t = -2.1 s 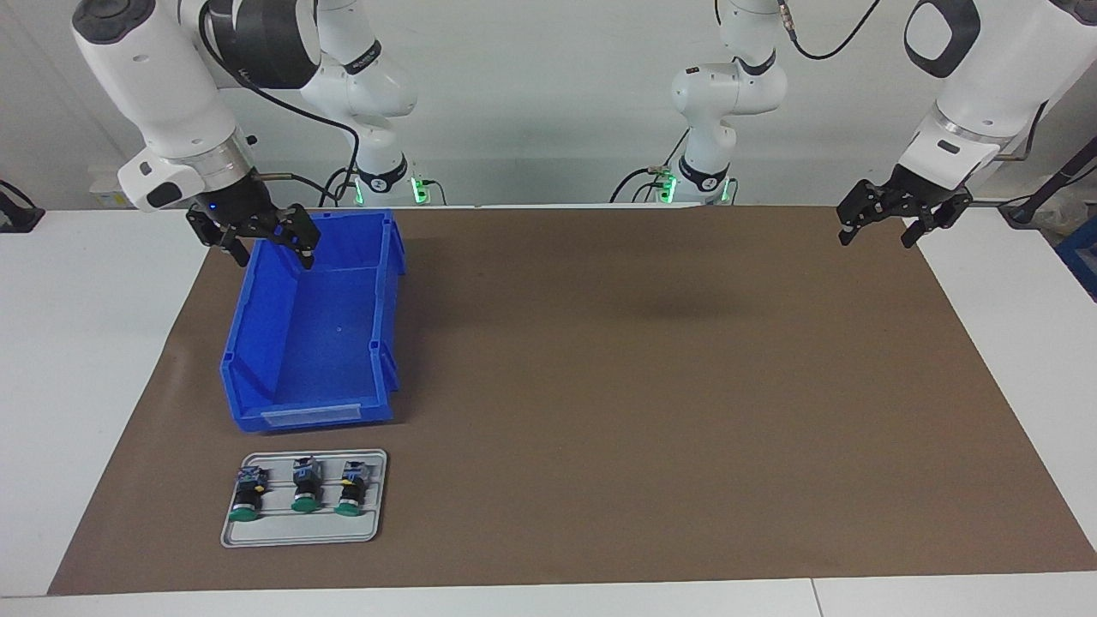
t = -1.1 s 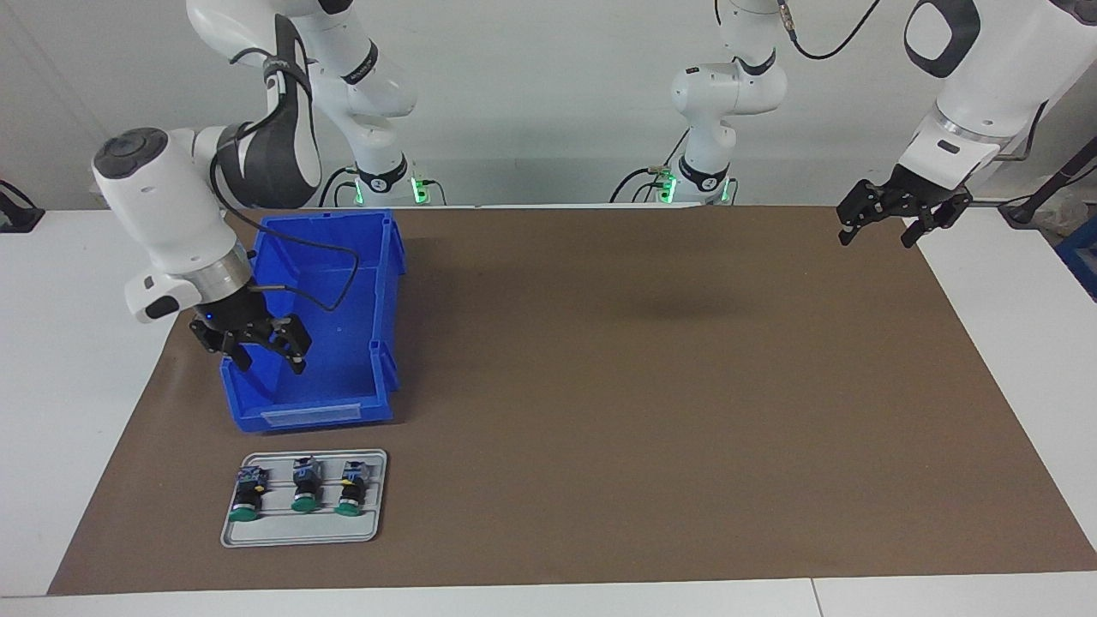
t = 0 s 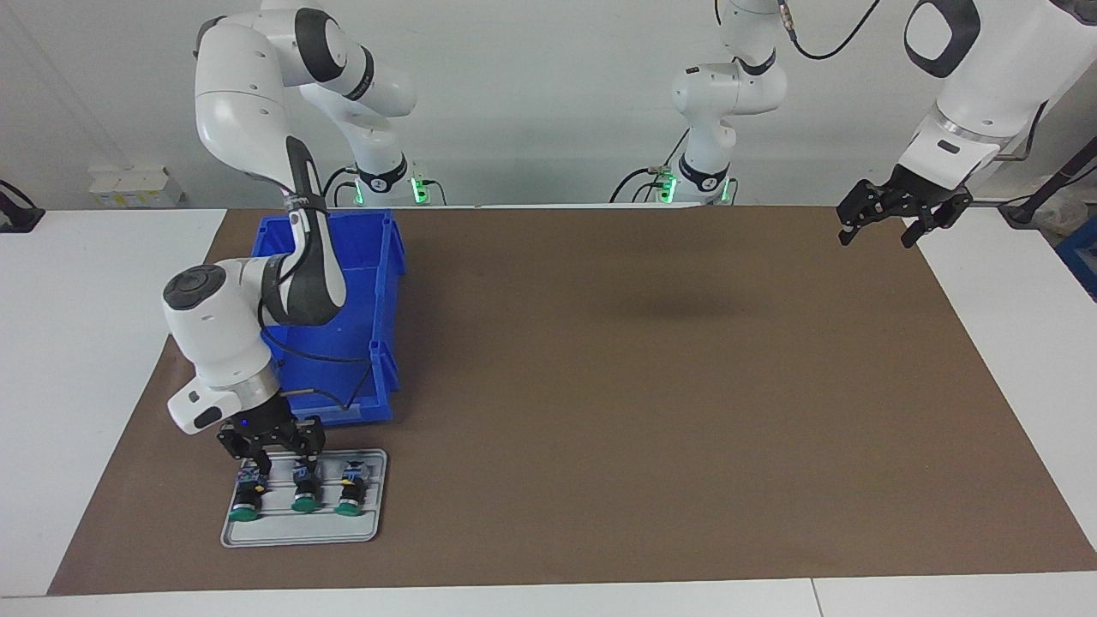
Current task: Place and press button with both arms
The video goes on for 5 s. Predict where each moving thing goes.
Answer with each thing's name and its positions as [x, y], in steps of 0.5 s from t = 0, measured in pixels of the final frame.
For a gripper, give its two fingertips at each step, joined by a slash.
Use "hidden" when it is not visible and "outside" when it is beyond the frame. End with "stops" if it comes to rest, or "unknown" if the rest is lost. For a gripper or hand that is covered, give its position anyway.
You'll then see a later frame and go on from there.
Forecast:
green push button: [305, 485] [305, 485] [305, 485] [304, 485] [301, 484] [302, 476] [382, 437] [461, 407] [542, 403] [594, 403] [606, 405]
robot's right gripper: [268, 470]/[310, 468] [273, 477]/[316, 473] [278, 479]/[320, 475] [288, 479]/[319, 476] [295, 480]/[314, 478] [283, 472]/[302, 470] [328, 425]/[348, 424] [468, 396]/[488, 396] [540, 401]/[559, 400] [606, 394]/[623, 394] [604, 400]/[619, 402]

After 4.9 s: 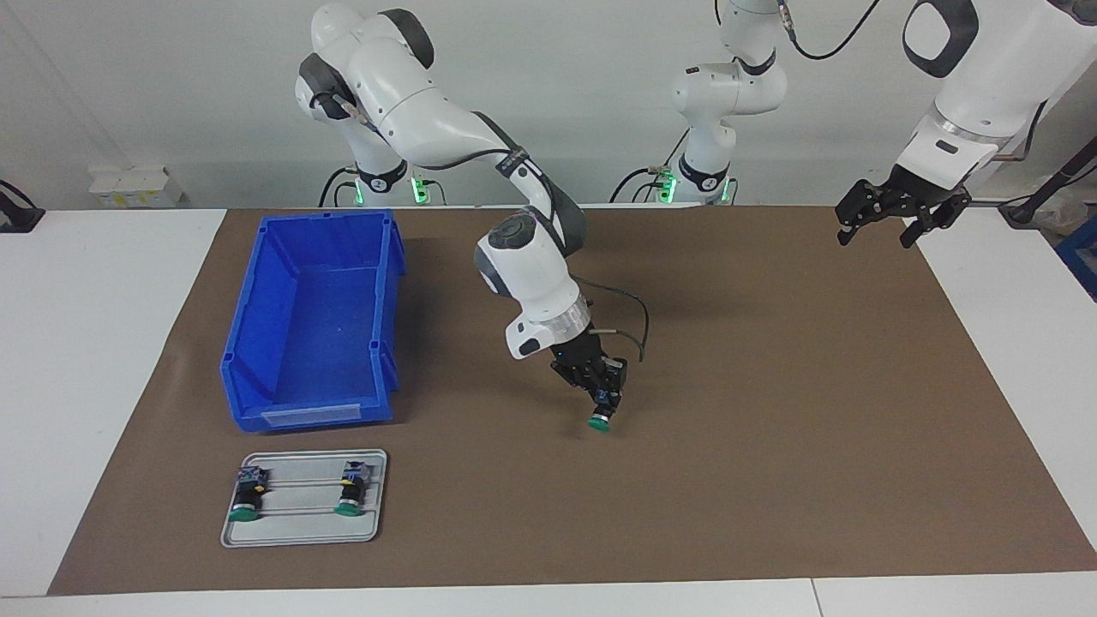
green push button: [603, 408] [617, 396] [601, 404] [581, 405] [584, 389] [589, 373] stops
robot's left gripper: [847, 239]/[906, 241] [847, 239]/[906, 241] [848, 240]/[907, 242] [846, 238]/[908, 245] [846, 237]/[908, 247] [849, 239]/[911, 248] [850, 241]/[911, 245] [850, 243]/[910, 245] [817, 254]/[881, 270] [775, 265]/[823, 303] [691, 298]/[722, 338]
robot's right gripper: [600, 401]/[615, 404] [621, 387]/[635, 391] [597, 405]/[609, 412] [583, 394]/[592, 405] [585, 377]/[593, 388] [593, 365]/[599, 377] [587, 365]/[594, 380] [577, 355]/[589, 384] [536, 359]/[548, 392] [434, 323]/[458, 354] [327, 297]/[368, 314]

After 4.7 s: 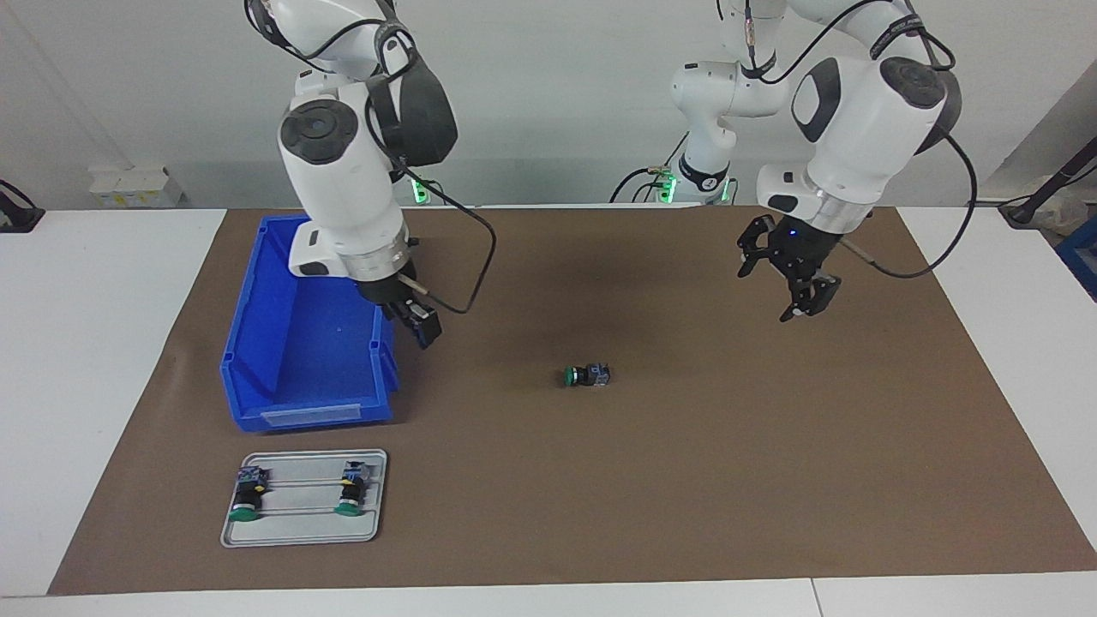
green push button: [588, 375] [588, 375] [588, 375] [588, 375] [588, 375] [588, 375] [592, 373] [612, 367] [652, 352] [696, 350] [710, 351]
robot's left gripper: [746, 277]/[786, 317] [658, 309]/[685, 348] [603, 334]/[628, 372] [570, 353]/[592, 389] [570, 357]/[590, 391] [564, 354]/[582, 387] [572, 366]/[581, 383] [583, 369]/[596, 386] [625, 348]/[640, 365] [676, 350]/[690, 369] [689, 349]/[704, 367]
robot's right gripper: [392, 317]/[424, 343] [295, 280]/[338, 292] [280, 259]/[325, 264] [272, 264]/[327, 265] [253, 267]/[312, 270] [250, 266]/[310, 269] [253, 266]/[313, 268] [258, 266]/[319, 268] stops

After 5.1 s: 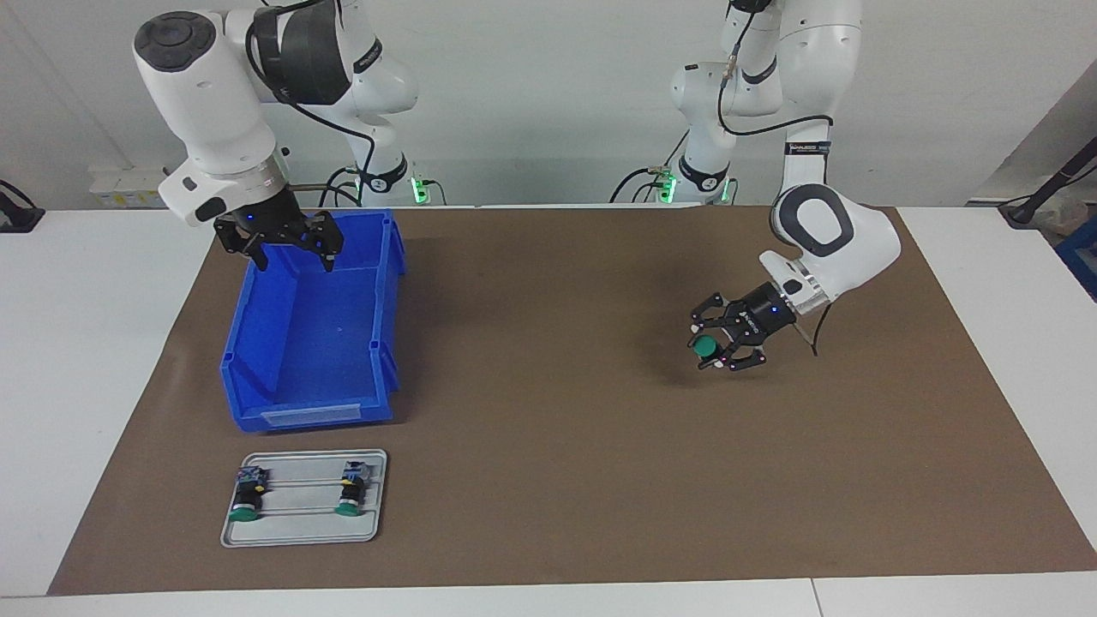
green push button: [711, 351] [689, 350] [667, 348] [645, 346] [653, 345] [656, 346] [656, 342] stops
robot's left gripper: [687, 349]/[701, 368] [659, 347]/[671, 367] [628, 342]/[640, 361] [623, 343]/[635, 361] [627, 346]/[635, 359] [633, 348]/[644, 363] [636, 340]/[660, 371] [640, 333]/[665, 364] [641, 326]/[665, 355] [661, 323]/[685, 352] [676, 311]/[701, 337]

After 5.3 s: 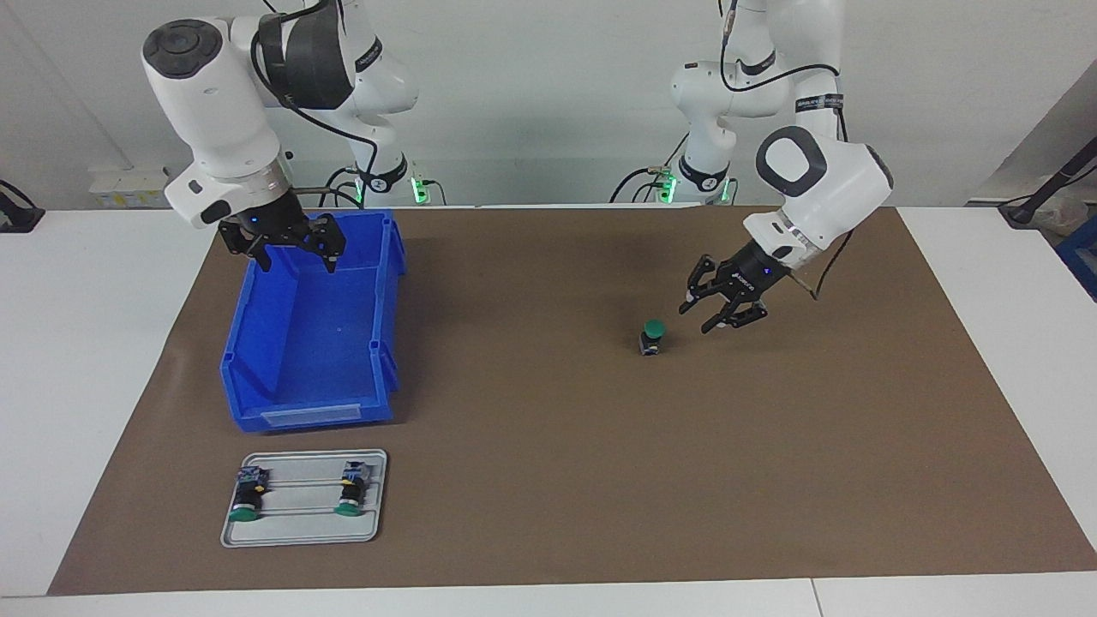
robot's left gripper: [683, 312]/[705, 330] [686, 318]/[686, 319] [671, 319]/[671, 320] [652, 330]/[652, 330] [652, 332]/[652, 332] [676, 304]/[689, 310] [766, 260]/[815, 271] [835, 232]/[895, 240] [837, 225]/[897, 232] stops
robot's right gripper: [270, 267]/[329, 268] [270, 267]/[329, 268] [270, 267]/[329, 268] [269, 267]/[329, 269] [274, 267]/[332, 268] [273, 267]/[331, 268] [280, 267]/[337, 267] [426, 255]/[480, 255] [567, 310]/[612, 310] [628, 331]/[669, 331] [633, 332]/[673, 332]

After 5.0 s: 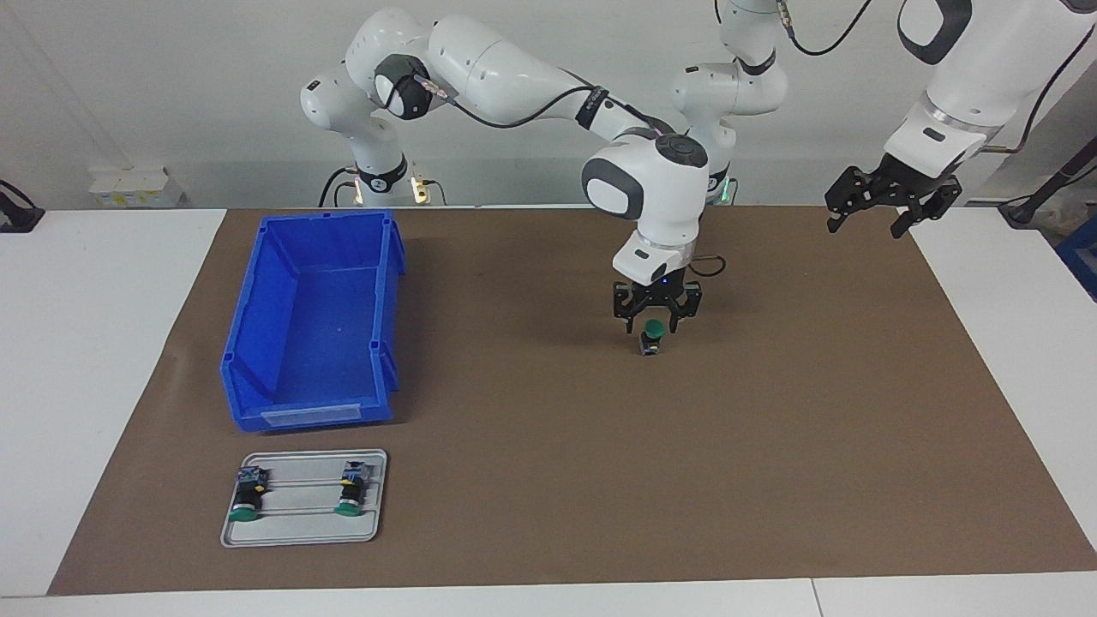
green push button: [651, 338] [651, 338] [651, 338] [651, 338] [651, 338] [650, 339] [627, 350] [530, 357] [398, 348] [316, 323] [305, 328]
robot's right gripper: [632, 332]/[672, 331] [635, 335]/[673, 335] [635, 337]/[670, 337] [638, 338]/[665, 338] [641, 338]/[661, 339] [640, 339]/[661, 340] [619, 351]/[641, 353] [505, 359]/[532, 361] [375, 345]/[404, 347] [294, 319]/[321, 321] [289, 326]/[313, 328]

